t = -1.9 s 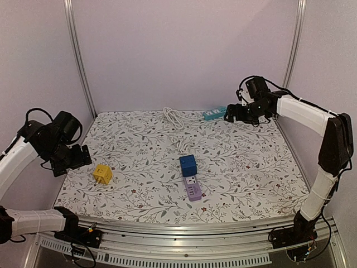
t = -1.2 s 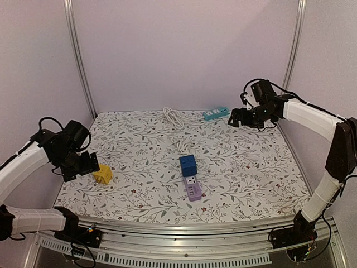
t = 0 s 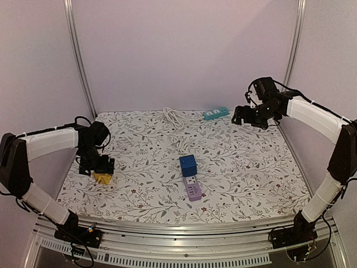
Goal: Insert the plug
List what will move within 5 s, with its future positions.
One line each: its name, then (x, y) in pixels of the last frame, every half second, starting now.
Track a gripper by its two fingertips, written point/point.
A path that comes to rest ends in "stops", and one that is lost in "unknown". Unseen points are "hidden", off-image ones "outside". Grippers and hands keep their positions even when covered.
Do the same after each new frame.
yellow cube plug adapter: (103, 174) (103, 175) (107, 173) (118, 166) (148, 156) (178, 148) (195, 143) (200, 143) (201, 140) (201, 139) (197, 125)
robot's left gripper: (91, 175)/(112, 175) (92, 172)/(111, 172) (99, 174)/(111, 174) (105, 169)/(117, 167) (137, 155)/(146, 152) (168, 150)/(176, 146) (186, 146)/(191, 141) (191, 146)/(194, 140) (192, 143)/(194, 137) (190, 140)/(193, 131) (168, 114)/(178, 112)
robot's right gripper: (233, 121)/(252, 124) (233, 120)/(252, 124) (233, 119)/(252, 125) (233, 119)/(251, 125) (216, 119)/(226, 124) (206, 127)/(207, 134) (201, 131)/(199, 137) (199, 137)/(196, 142) (198, 141)/(195, 146) (197, 140)/(194, 145) (190, 124)/(193, 130)

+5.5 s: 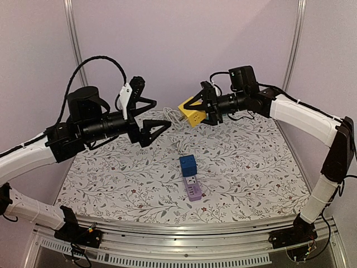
yellow cube plug adapter: (193, 111) (195, 105) (198, 99) (201, 98) (205, 112) (201, 115) (200, 116) (195, 113) stops
robot's left gripper: (157, 104)/(171, 124) (173, 102)/(189, 123) (180, 93)/(198, 109) (191, 91)/(202, 102) (198, 98)/(206, 112) (193, 103)/(199, 119) (193, 103)/(198, 120) (187, 103)/(192, 114) (188, 106)/(186, 105) (188, 107)/(185, 105) (191, 105)/(188, 104)
robot's right gripper: (185, 107)/(191, 119) (185, 103)/(192, 116) (189, 92)/(194, 106) (192, 93)/(197, 106) (193, 93)/(199, 111) (200, 97)/(207, 117) (203, 101)/(209, 120) (210, 102)/(215, 116) (213, 108)/(215, 104) (201, 113)/(202, 107) (196, 117)/(196, 114)

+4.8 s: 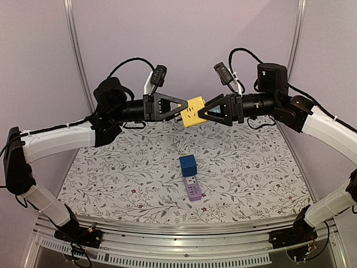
yellow cube plug adapter: (194, 112) (195, 113) (197, 114) (205, 116) (222, 119) (236, 121) (229, 121) (226, 118) (224, 117) stops
teal power strip: (215, 113) (215, 113) (215, 113) hidden hidden (215, 113) (215, 113) (215, 113) (215, 113) (204, 115) (169, 118)
coiled white cord of the teal strip: (175, 118) (175, 118) (175, 118) (175, 118) (175, 118) (175, 118) (175, 118) (175, 119) (175, 119) (164, 122) (135, 124)
robot's left gripper: (190, 105)/(187, 104) (192, 107)/(189, 106) (190, 107)/(189, 107) (179, 101)/(183, 102) (144, 88)/(162, 88) (156, 112)/(173, 114) (163, 126)/(176, 118) (167, 129)/(175, 119) (175, 125)/(178, 119) (171, 124)/(171, 123) (131, 123)/(132, 122)
robot's right gripper: (198, 114)/(199, 110) (194, 116)/(194, 113) (193, 116)/(194, 114) (197, 122)/(200, 121) (222, 118)/(233, 118) (233, 124)/(246, 123) (222, 121)/(235, 121) (220, 119)/(234, 120) (216, 117)/(231, 118) (218, 115)/(232, 116) (217, 115)/(231, 114)

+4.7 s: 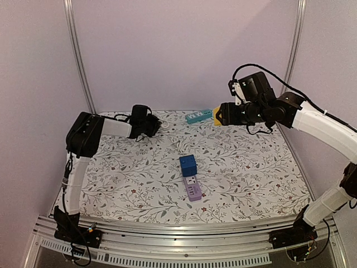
yellow cube plug adapter: (223, 116) (223, 116) (219, 123) (217, 131) (214, 135) (207, 131) (200, 125) (201, 127) (202, 128) (211, 135) (217, 140)
teal power strip: (199, 116) (158, 122) (141, 143) (130, 156) (130, 156) (130, 156) (131, 157) (135, 159) (139, 160) (144, 180) (152, 196)
coiled white cord of the teal strip: (159, 123) (125, 128) (107, 159) (97, 183) (98, 193) (98, 193) (98, 193) (97, 193) (97, 193) (94, 193) (97, 189)
robot's left gripper: (159, 123)/(159, 122) (124, 127)/(124, 125) (98, 161)/(99, 159) (98, 186)/(104, 179) (107, 160)/(128, 151) (117, 159)/(137, 159) (124, 155)/(140, 156) (130, 154)/(137, 155) (139, 156)/(145, 162) (148, 172)/(146, 182) (157, 195)/(151, 204)
robot's right gripper: (218, 115)/(232, 116) (218, 117)/(232, 115) (215, 127)/(227, 124) (212, 133)/(223, 129) (217, 140)/(219, 132) (204, 130)/(206, 126) (197, 125)/(202, 123) (196, 125)/(202, 123) (198, 128)/(205, 126) (209, 136)/(215, 131) (215, 143)/(221, 137)

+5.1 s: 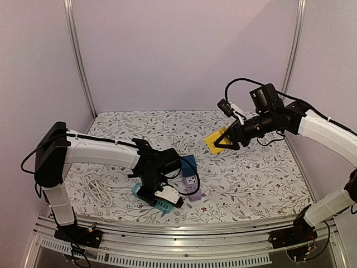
yellow cube plug adapter: (218, 140) (219, 142) (218, 140) (213, 139) (211, 143) (210, 143) (207, 139) (187, 149) (188, 151) (188, 152) (192, 159)
coiled white cord of the teal strip: (98, 189) (101, 188) (102, 188) (102, 188) (102, 188) (104, 183) (114, 167) (116, 165) (109, 170) stops
robot's left gripper: (159, 196)/(153, 205) (168, 189)/(156, 208) (167, 156)/(170, 183) (105, 154)/(129, 157) (85, 185)/(104, 171) (93, 191)/(105, 178) (108, 160)/(113, 158) (131, 141)/(135, 140) (134, 134)/(151, 132) (118, 161)/(135, 156) (126, 183)/(139, 170)
robot's right gripper: (216, 144)/(222, 137) (217, 146)/(223, 139) (216, 144)/(221, 136) (210, 143)/(216, 136) (209, 148)/(214, 141) (209, 147)/(214, 140) (204, 145)/(209, 136) (185, 155)/(188, 144) (186, 158)/(190, 147) (186, 159)/(190, 148) (190, 165)/(195, 154)

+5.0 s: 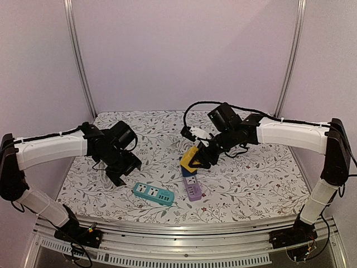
yellow cube plug adapter: (192, 159) (199, 155) (205, 151) (209, 153) (210, 154) (206, 156) (187, 159) (170, 176) (170, 180) (163, 185) (159, 188)
coiled white cord of the teal strip: (109, 170) (109, 170) (109, 170) (114, 168) (124, 162) (129, 159) stops
robot's left gripper: (126, 183)/(139, 170) (129, 192)/(139, 176) (137, 192)/(146, 177) (145, 186)/(151, 178) (149, 177)/(160, 176) (150, 182)/(162, 183) (142, 170)/(164, 169) (113, 154)/(136, 152) (102, 154)/(124, 152) (97, 154)/(119, 153) (94, 157)/(115, 156)
robot's right gripper: (190, 165)/(195, 154) (198, 158)/(203, 146) (203, 159)/(209, 147) (206, 161)/(212, 149) (207, 161)/(213, 149) (206, 164)/(211, 151) (183, 162)/(189, 149) (169, 185)/(173, 171) (170, 188)/(170, 174) (164, 195)/(162, 180) (160, 198)/(158, 184)

